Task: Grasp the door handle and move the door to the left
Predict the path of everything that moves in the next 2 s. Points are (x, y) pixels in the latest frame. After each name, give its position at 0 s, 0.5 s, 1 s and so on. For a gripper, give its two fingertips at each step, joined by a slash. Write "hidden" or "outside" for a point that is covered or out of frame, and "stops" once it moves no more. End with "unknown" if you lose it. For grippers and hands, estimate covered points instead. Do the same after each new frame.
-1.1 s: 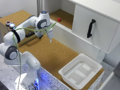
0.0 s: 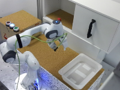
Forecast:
gripper: (64, 47)/(61, 43) (73, 47)/(69, 42) (80, 42)/(75, 38) (83, 38)/(78, 34) (86, 36)/(80, 32)

